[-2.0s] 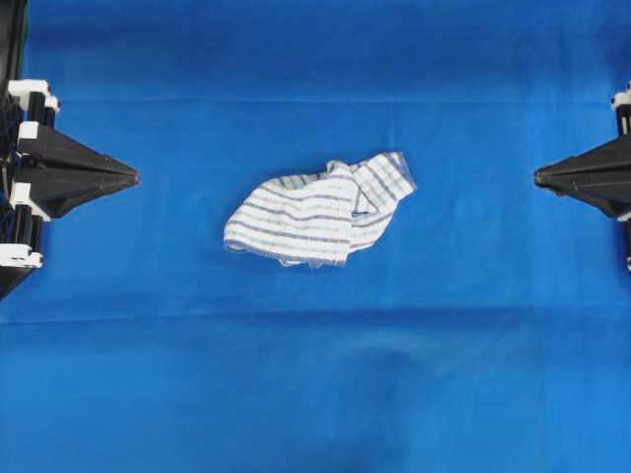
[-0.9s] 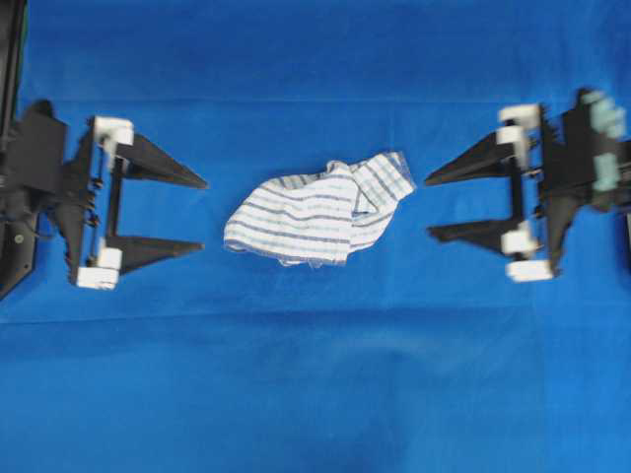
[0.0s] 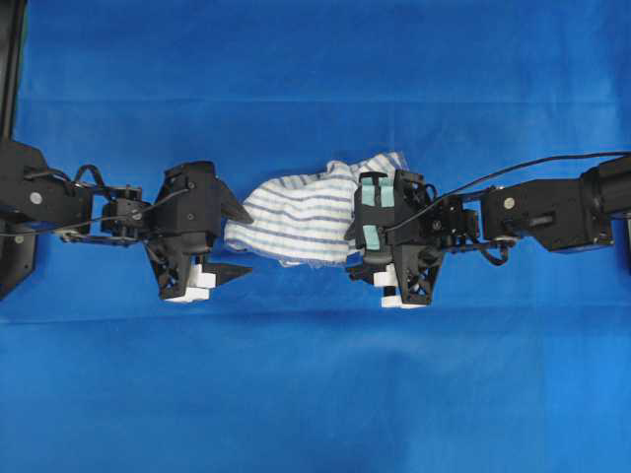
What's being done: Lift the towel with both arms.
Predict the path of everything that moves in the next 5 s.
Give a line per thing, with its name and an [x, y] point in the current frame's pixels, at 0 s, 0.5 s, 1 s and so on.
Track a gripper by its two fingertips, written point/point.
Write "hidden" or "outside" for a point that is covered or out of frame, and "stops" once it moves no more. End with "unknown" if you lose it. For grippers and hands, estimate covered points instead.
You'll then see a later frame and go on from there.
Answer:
white towel with blue stripes: [315, 211] [317, 211] [316, 209] [311, 186] [305, 164] [301, 146] [304, 162] [308, 215] [312, 207] stops
robot's left gripper: [255, 218]/[253, 275] [259, 230]/[259, 251] [258, 232]/[258, 237] [253, 209]/[253, 215] [225, 163]/[225, 171] [213, 105]/[213, 113] [219, 106]/[219, 114] [221, 61]/[220, 165] [261, 128]/[260, 212] [271, 192]/[268, 261] [269, 228]/[265, 289]
robot's right gripper: [348, 280]/[347, 225] [346, 263]/[346, 228] [343, 245]/[343, 226] [345, 209]/[346, 186] [362, 146]/[364, 117] [371, 96]/[373, 62] [372, 98]/[374, 63] [370, 131]/[377, 31] [375, 187]/[383, 111] [378, 236]/[386, 176] [382, 261]/[389, 207]

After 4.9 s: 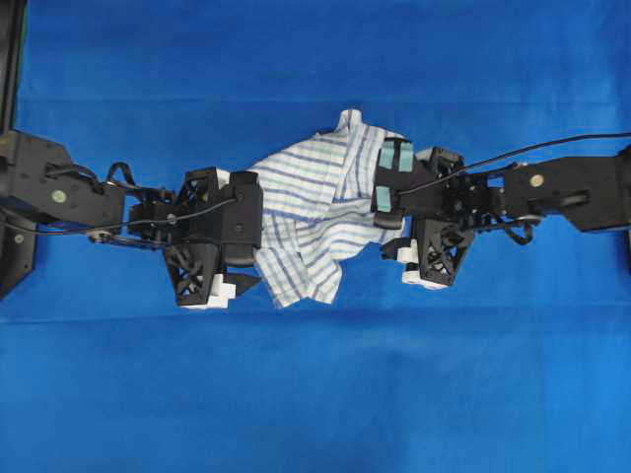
white towel with blue stripes: [312, 207] [312, 206] [306, 200] [295, 191] [293, 179] [305, 162] [317, 145] [350, 180] [396, 250] stops
robot's left gripper: [268, 225]/[264, 288] [270, 238]/[267, 283] [261, 257]/[260, 263] [258, 229]/[258, 235] [238, 140]/[238, 148] [219, 65]/[219, 76] [230, 45]/[230, 96] [227, 18]/[227, 132] [274, 89]/[275, 181] [308, 175]/[304, 250] [319, 227]/[312, 292]
robot's right gripper: [381, 259]/[389, 204] [381, 261]/[388, 211] [377, 237]/[380, 216] [363, 200]/[366, 176] [374, 137]/[378, 106] [392, 65]/[398, 27] [398, 56]/[404, 16] [392, 90]/outside [390, 157]/[406, 75] [404, 271]/[409, 203] [401, 322]/[404, 262]

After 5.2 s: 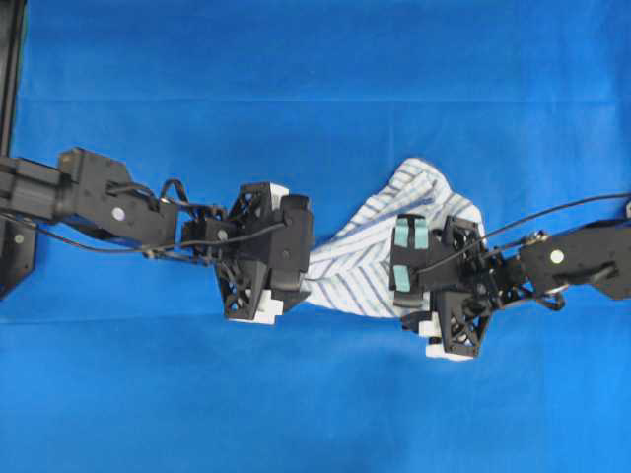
white towel with blue stripes: [396, 250] [396, 249] [383, 239] [334, 202] [281, 147] [279, 111] [277, 95] [274, 135] [275, 195] stops
robot's left gripper: [321, 240]/[312, 303] [317, 250]/[311, 299] [310, 253]/[309, 260] [290, 201]/[289, 209] [240, 124]/[239, 134] [218, 70]/[217, 82] [223, 64]/[223, 76] [222, 15]/[218, 137] [243, 118]/[232, 215] [243, 176]/[235, 252] [253, 206]/[249, 270]
robot's right gripper: [402, 331]/[405, 272] [401, 324]/[404, 274] [396, 294]/[397, 274] [376, 212]/[381, 188] [345, 130]/[352, 100] [351, 72]/[361, 36] [355, 67]/[365, 31] [346, 97]/outside [342, 173]/[361, 89] [343, 236]/[356, 169] [329, 267]/[340, 209]

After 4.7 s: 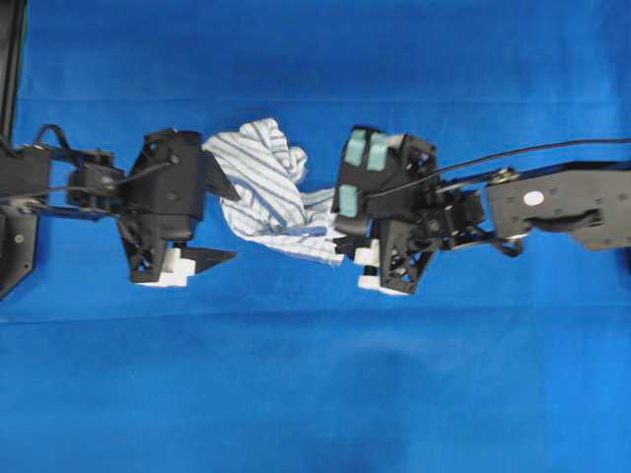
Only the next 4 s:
white towel with blue stripes: [275, 195] [275, 195] [273, 193] [278, 195] [282, 196] [235, 214] [255, 157] [268, 157] [281, 158]
robot's left gripper: [245, 192]/[238, 262] [261, 210]/[257, 271] [268, 217]/[267, 254] [267, 228]/[267, 234] [270, 216]/[270, 223] [232, 171]/[232, 180] [221, 117]/[220, 129] [263, 104]/[262, 116] [271, 103]/[270, 116]
robot's right gripper: [334, 252]/[346, 190] [324, 282]/[333, 225] [322, 279]/[331, 227] [324, 254]/[327, 234] [322, 223]/[326, 201] [341, 157]/[347, 128] [349, 97]/[357, 62] [385, 63]/[395, 24] [388, 64]/[397, 25]

